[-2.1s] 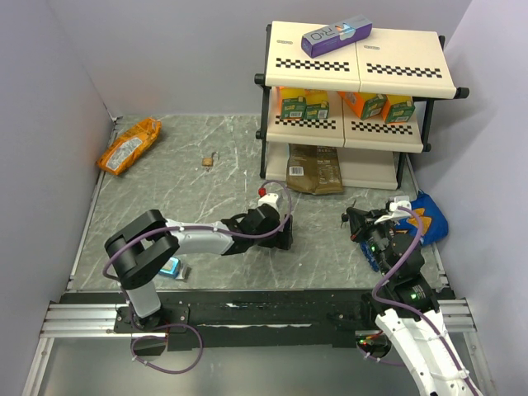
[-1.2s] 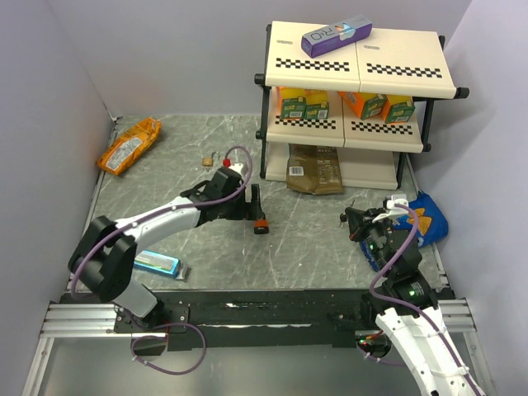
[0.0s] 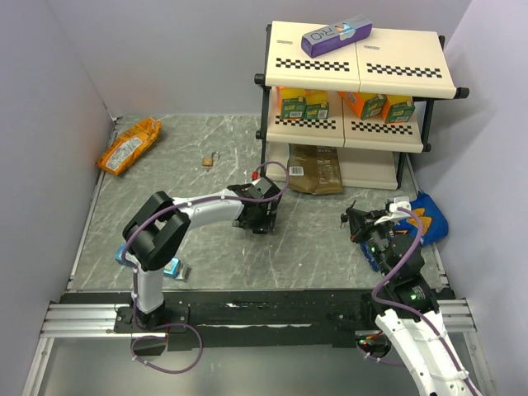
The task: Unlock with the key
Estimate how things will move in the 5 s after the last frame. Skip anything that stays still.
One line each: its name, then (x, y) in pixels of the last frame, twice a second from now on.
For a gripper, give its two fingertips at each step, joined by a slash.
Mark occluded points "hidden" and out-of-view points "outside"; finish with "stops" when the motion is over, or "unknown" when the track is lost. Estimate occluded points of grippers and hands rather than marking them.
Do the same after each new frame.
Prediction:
orange and black padlock: (261, 223) hidden hidden hidden hidden hidden hidden hidden (243, 206) stops
black-headed keys on a ring: (347, 215) (346, 215) (346, 215) (346, 215) (342, 216) (324, 222) (300, 229) (276, 236) (276, 235) (280, 233) (282, 230)
robot's left gripper: (245, 227)/(268, 230) (252, 224)/(264, 226) (244, 220)/(256, 224) (230, 210)/(241, 216) (231, 207)/(240, 215) (236, 192)/(249, 197) (239, 195)/(252, 199) (239, 200)/(251, 204) (237, 208)/(249, 211) (239, 206)/(251, 210) (232, 200)/(258, 207)
robot's right gripper: (348, 208)/(348, 208) (348, 209)/(348, 209) (348, 209)/(348, 209) (348, 209)/(348, 209) (346, 210)/(346, 210) (311, 229)/(311, 229) (276, 239)/(276, 239) (270, 232)/(270, 232) (276, 227)/(276, 227) (281, 228)/(281, 228) (287, 229)/(287, 229)

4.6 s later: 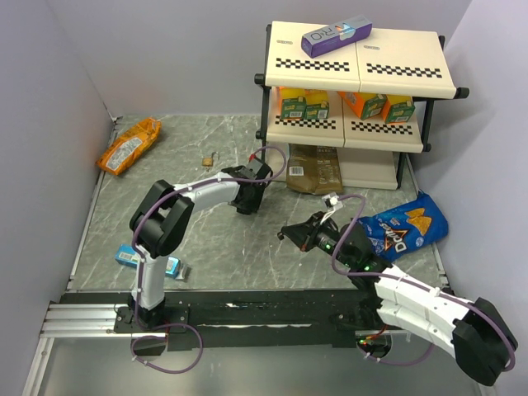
robot's left gripper: (238, 206)/(252, 210) (232, 193)/(258, 199) (260, 189)/(280, 193) (276, 209)/(293, 213) (285, 217)/(290, 218) (285, 218)/(286, 218) (283, 215)/(283, 215) (283, 210)/(283, 210) (288, 221)/(288, 221) stops
robot's right gripper: (282, 228)/(282, 228) (287, 230)/(287, 230) (283, 223)/(283, 223) (282, 221)/(282, 221) (282, 225)/(282, 225) (281, 224)/(281, 224) (274, 227)/(282, 222) (288, 221)/(297, 211) (289, 233)/(289, 221) (284, 236)/(283, 226) (278, 233)/(277, 231)

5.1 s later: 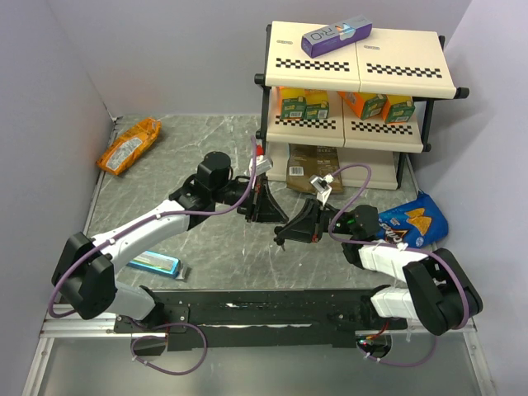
robot's left gripper: (288, 221)/(288, 221) (289, 223)/(289, 223) (289, 222)/(289, 222) (289, 220)/(289, 220) (276, 193)/(286, 210) (259, 186)/(275, 198) (283, 214)/(285, 228) (291, 228)/(292, 238) (293, 236)/(293, 237) (293, 232)/(293, 232) (293, 229)/(293, 230)
robot's right gripper: (278, 233)/(277, 232) (278, 233)/(277, 229) (274, 233)/(274, 229) (274, 231)/(274, 229) (274, 230)/(274, 230) (280, 226)/(280, 226) (284, 221)/(284, 221) (285, 219)/(285, 219) stops

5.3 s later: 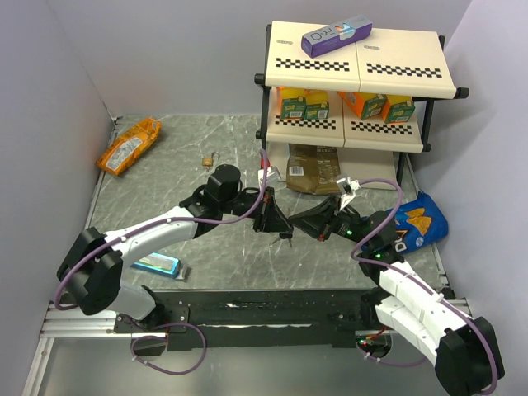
black-headed keys on a ring: (285, 234) (287, 233) (292, 225) (304, 222) (304, 225) (304, 227) (299, 231) (276, 242) (258, 232) (252, 231) (250, 229)
robot's left gripper: (293, 230)/(293, 230) (291, 227)/(293, 233) (274, 203)/(287, 216) (240, 195)/(261, 198) (236, 203)/(251, 206) (238, 205)/(251, 208) (241, 206)/(252, 208) (241, 200)/(253, 201) (244, 202)/(256, 202) stops
robot's right gripper: (288, 218)/(288, 218) (288, 219)/(288, 219) (295, 215)/(295, 215) (307, 216)/(307, 216) (307, 219)/(307, 219) (307, 221)/(307, 221) (302, 226)/(302, 226) (275, 235)/(275, 235) (257, 225)/(257, 225) (252, 222)/(252, 222) (252, 222)/(252, 222)

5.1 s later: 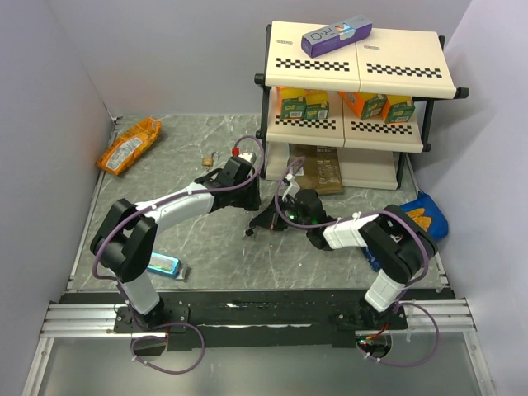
orange and black padlock: (252, 201) (252, 201) (252, 200) hidden hidden hidden hidden hidden (263, 186) (268, 186) (269, 188)
black-headed keys on a ring: (249, 229) (251, 226) (251, 224) (252, 222) (252, 216) (252, 211) (251, 208) (253, 210) (257, 212) (262, 211) (264, 213)
robot's left gripper: (247, 202)/(259, 202) (248, 201)/(260, 201) (248, 200)/(260, 201) (249, 198)/(261, 198) (251, 193)/(263, 193) (252, 189)/(264, 189) (253, 187)/(265, 187) (256, 188)/(268, 188) (258, 192)/(269, 193) (260, 194)/(271, 195) (265, 192)/(276, 193)
robot's right gripper: (253, 220)/(253, 220) (252, 216)/(252, 216) (253, 216)/(253, 216) (254, 213)/(254, 213) (254, 207)/(254, 207) (255, 203)/(255, 203) (254, 200)/(254, 200) (256, 201)/(256, 201) (262, 203)/(262, 203) (263, 203)/(263, 203) (269, 201)/(269, 201)

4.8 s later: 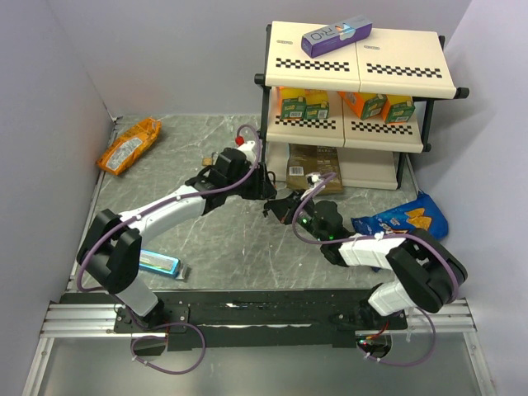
orange and black padlock: (271, 185) (266, 192) (262, 196) (260, 197) (260, 197) (260, 196) (261, 193) (267, 189) (274, 185) (279, 183) (283, 176)
black-headed keys on a ring: (266, 210) (263, 216) (259, 217) (257, 216) (256, 218) (255, 218) (257, 216) (262, 213) (269, 211) (274, 208) (276, 203)
robot's left gripper: (265, 191)/(276, 193) (262, 197)/(273, 197) (257, 199)/(268, 199) (256, 199)/(267, 200) (256, 199)/(267, 200) (256, 199)/(267, 200) (257, 197)/(268, 197) (264, 192)/(274, 193) (271, 192)/(280, 194) (275, 191)/(285, 193) (280, 186)/(289, 189)
robot's right gripper: (269, 200)/(269, 200) (267, 207)/(267, 207) (259, 216)/(264, 215) (256, 222)/(263, 221) (254, 215)/(258, 215) (256, 215)/(258, 215) (260, 212)/(260, 212) (266, 206)/(266, 206) (272, 206)/(272, 206) (277, 202)/(277, 202) (280, 198)/(280, 198)

